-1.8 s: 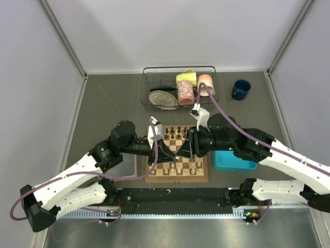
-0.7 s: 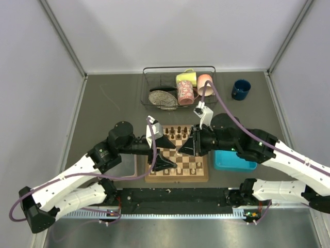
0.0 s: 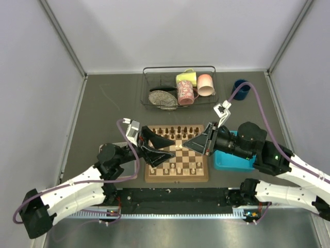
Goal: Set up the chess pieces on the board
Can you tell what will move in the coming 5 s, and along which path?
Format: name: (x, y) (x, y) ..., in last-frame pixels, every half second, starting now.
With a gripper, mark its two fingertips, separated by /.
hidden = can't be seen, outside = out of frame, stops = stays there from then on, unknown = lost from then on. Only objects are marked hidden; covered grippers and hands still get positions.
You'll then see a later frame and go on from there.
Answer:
robot's left gripper: (174, 142)/(175, 153) (175, 144)/(175, 150) (176, 147)/(176, 149) (176, 147)/(176, 148) (176, 146)/(176, 148) (176, 145)/(175, 148) (175, 146)/(175, 147) (174, 146)/(173, 147) (178, 144)/(178, 146) (162, 155)/(162, 156) (155, 163)/(156, 164)
robot's right gripper: (184, 143)/(184, 143) (182, 143)/(183, 142) (182, 143)/(182, 142) (181, 142)/(182, 141) (181, 141)/(182, 141) (181, 141)/(181, 141) (181, 142)/(181, 141) (183, 139)/(190, 137) (208, 130)/(219, 130) (216, 136)/(226, 138) (213, 139)/(225, 140)

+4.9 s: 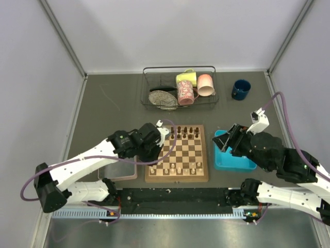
robot's left gripper: (155, 163)/(156, 163) (155, 166)/(156, 167) (157, 168)/(158, 169) (157, 170)/(158, 170) (157, 170)/(158, 171) (157, 171)/(158, 171) (157, 171)/(158, 171) (157, 170)/(159, 172) (158, 170)/(160, 172) (155, 165)/(160, 169) (154, 138)/(163, 147)

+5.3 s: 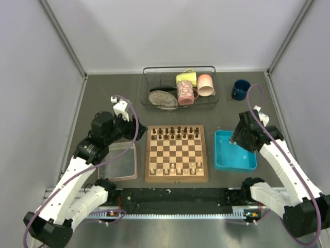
white chess pawn: (236, 142) (236, 142) (236, 142) (236, 142) (236, 142) (238, 130) hidden hidden hidden (156, 164) (153, 164)
robot's left gripper: (136, 124)/(147, 127) (121, 123)/(133, 125) (118, 126)/(131, 128) (118, 126)/(131, 128) (118, 126)/(131, 128) (118, 126)/(131, 128) (117, 128)/(130, 129) (110, 130)/(124, 129) (109, 132)/(122, 130) stops
robot's right gripper: (234, 141)/(244, 147) (233, 141)/(238, 144) (238, 140)/(242, 143) (237, 140)/(240, 142) (238, 141)/(238, 141) (240, 130)/(241, 130) (182, 135)/(183, 135) (166, 152)/(166, 152) (159, 157)/(159, 157) (156, 162)/(157, 161) (154, 163)/(154, 163)

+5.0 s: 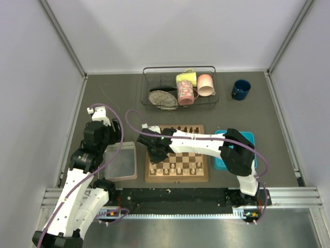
robot's right gripper: (154, 163)/(154, 163) (154, 163)/(154, 163) (153, 163)/(154, 163) (152, 164)/(155, 163) (152, 163)/(156, 162) (176, 136)/(182, 137) (231, 137)/(237, 140) (232, 139)/(237, 142) (230, 139)/(234, 141) (232, 140)/(232, 140) (200, 128)/(201, 128)

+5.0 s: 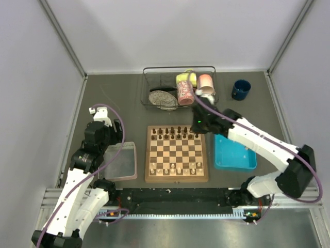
robot's right gripper: (194, 129)/(194, 129) (163, 157)/(163, 157) (160, 160)/(160, 160) (160, 163)/(160, 163) (160, 164)/(160, 164) (159, 164)/(160, 164) (158, 164)/(161, 164) (158, 160)/(162, 159) (205, 130)/(209, 131) (243, 142)/(247, 144) (243, 138)/(247, 141)

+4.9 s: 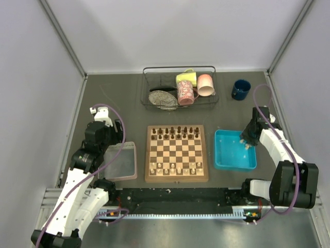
white chess pawn: (242, 141) (242, 141) (242, 141) (235, 131) hidden hidden hidden hidden (166, 165) stops
robot's right gripper: (243, 139)/(247, 141) (243, 137)/(246, 140) (243, 139)/(244, 140) (238, 130)/(238, 130) (175, 144)/(175, 144) (166, 158)/(166, 158) (165, 161)/(165, 161) (167, 163)/(167, 163) (165, 163)/(167, 163) (166, 161)/(168, 161) (167, 157)/(169, 157)

